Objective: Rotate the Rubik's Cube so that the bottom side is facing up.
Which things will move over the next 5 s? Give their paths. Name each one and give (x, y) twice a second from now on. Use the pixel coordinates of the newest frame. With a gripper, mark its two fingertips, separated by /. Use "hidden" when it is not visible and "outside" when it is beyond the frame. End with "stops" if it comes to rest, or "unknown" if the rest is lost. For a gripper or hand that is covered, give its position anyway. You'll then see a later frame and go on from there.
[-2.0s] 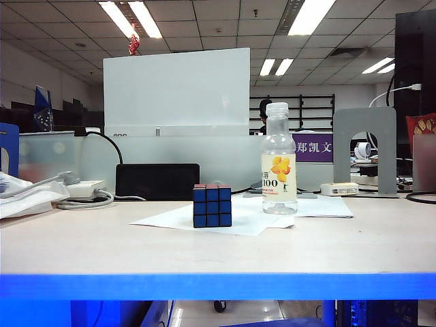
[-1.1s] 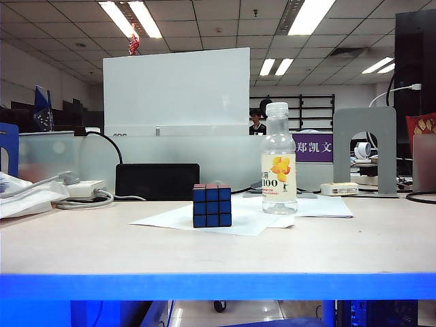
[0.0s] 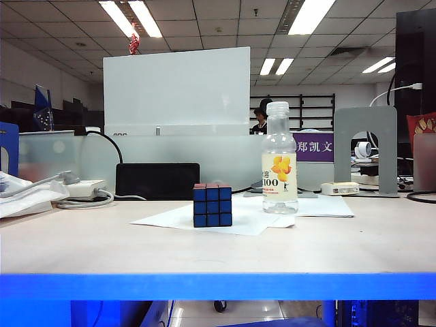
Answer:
Rubik's Cube: (213, 205) (213, 205) (213, 205) (213, 205) (213, 205) (213, 205) (212, 205) (203, 205) (194, 202) (177, 200) (157, 200)
robot's left gripper: outside (34, 99)/(52, 91) (45, 64)/(71, 49) (54, 72)/(79, 53) (55, 72)/(80, 52) (55, 72)/(80, 52) (54, 76)/(79, 56) (52, 84)/(77, 64) stops
robot's right gripper: outside (394, 63)/(394, 63) (326, 78)/(347, 97) (238, 97)/(266, 121) (214, 136)/(258, 160) (185, 159)/(230, 172) (186, 189)/(231, 196) (172, 180)/(217, 194) (177, 191)/(212, 202) (163, 189)/(195, 205) (150, 174)/(180, 196)

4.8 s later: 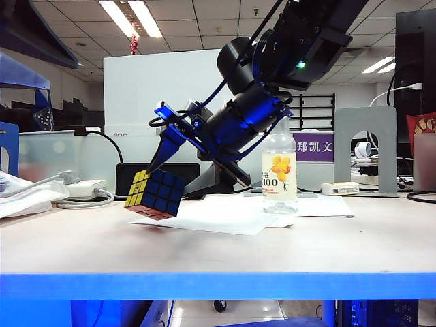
Rubik's Cube: (155, 194) (158, 205) (152, 210) (142, 211) (136, 211) (140, 211) (140, 210) (133, 208) (147, 202) (156, 179) (149, 147)
robot's left gripper: (51, 85)/(77, 66) (50, 85)/(76, 66) (47, 93)/(73, 75) (45, 95)/(72, 77) (45, 95)/(72, 78) (44, 98)/(71, 80) (44, 98)/(71, 81) (43, 100)/(70, 82) (41, 100)/(69, 84) stops
robot's right gripper: (146, 172)/(176, 195) (154, 187)/(198, 211) (117, 183)/(168, 200) (105, 197)/(159, 207) (102, 198)/(157, 205) (107, 200)/(160, 207) (116, 203)/(152, 209) (108, 201)/(142, 209) (121, 196)/(153, 207) (142, 172)/(168, 191) (132, 126)/(155, 153)

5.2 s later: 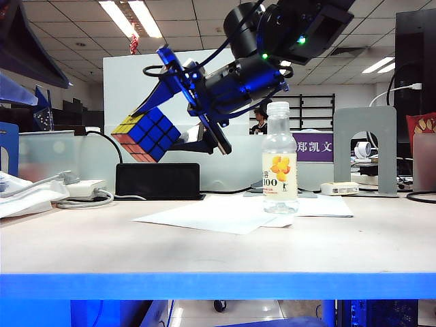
Rubik's Cube: (146, 134) (141, 134) (144, 130) (178, 121) (178, 103) (183, 78) (182, 63) (183, 49) (189, 37) (218, 70) (246, 103)
robot's right gripper: (133, 114)/(154, 144) (129, 112)/(148, 147) (136, 105)/(152, 144) (172, 96)/(184, 136) (173, 77)/(182, 119) (177, 54)/(187, 96) (179, 38)/(187, 80) (180, 25)/(188, 57) (179, 29)/(193, 23) (203, 42)/(217, 29) (240, 105)/(255, 92)

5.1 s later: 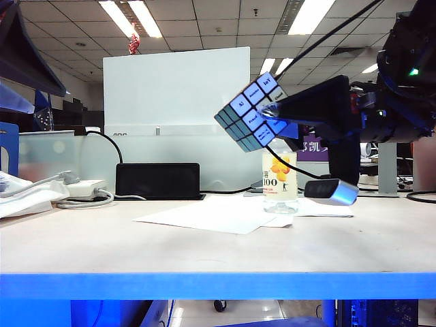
Rubik's Cube: (254, 112) (267, 143) (268, 150) stops
robot's left gripper: (35, 109)/(64, 93) (35, 109)/(64, 93) (35, 109)/(64, 93) (35, 109)/(64, 93) (35, 109)/(64, 93) (35, 109)/(64, 93) (94, 101)/(113, 71) (195, 166)/(224, 123) (224, 167)/(252, 137) (247, 166)/(272, 140) (263, 153)/(285, 133)
robot's right gripper: (248, 118)/(264, 104) (264, 155)/(278, 146) (266, 162)/(280, 155) stops

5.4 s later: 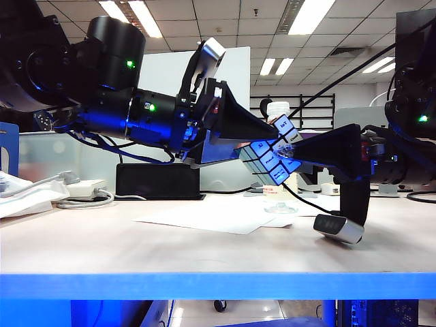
Rubik's Cube: (270, 151) (271, 164) (252, 186) (219, 206) (207, 215) (204, 217) stops
robot's left gripper: (264, 151)/(282, 135) (262, 160)/(280, 145) (227, 187)/(246, 175) (207, 205)/(226, 198) (199, 209)/(217, 205) (195, 213)/(213, 209) (168, 239)/(196, 239) (175, 233)/(207, 227) (160, 212)/(191, 191) (153, 59)/(154, 59) (125, 27)/(126, 27)
robot's right gripper: (269, 163)/(283, 155) (267, 164)/(285, 154) (267, 164)/(285, 154) (267, 164)/(285, 155) (267, 164)/(285, 155) (267, 164)/(285, 155) (267, 164)/(285, 155) (267, 164)/(285, 155) (267, 164)/(285, 155) (272, 158)/(280, 155) (279, 121)/(279, 121)

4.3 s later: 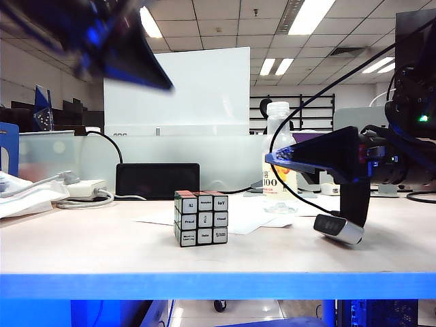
robot's left gripper: (174, 92)/(175, 91) (143, 56)/(144, 55) outside outside outside outside outside outside stops
robot's right gripper: (270, 161)/(282, 155) (275, 147)/(275, 147) (283, 54)/(283, 54) outside outside outside outside outside outside outside outside

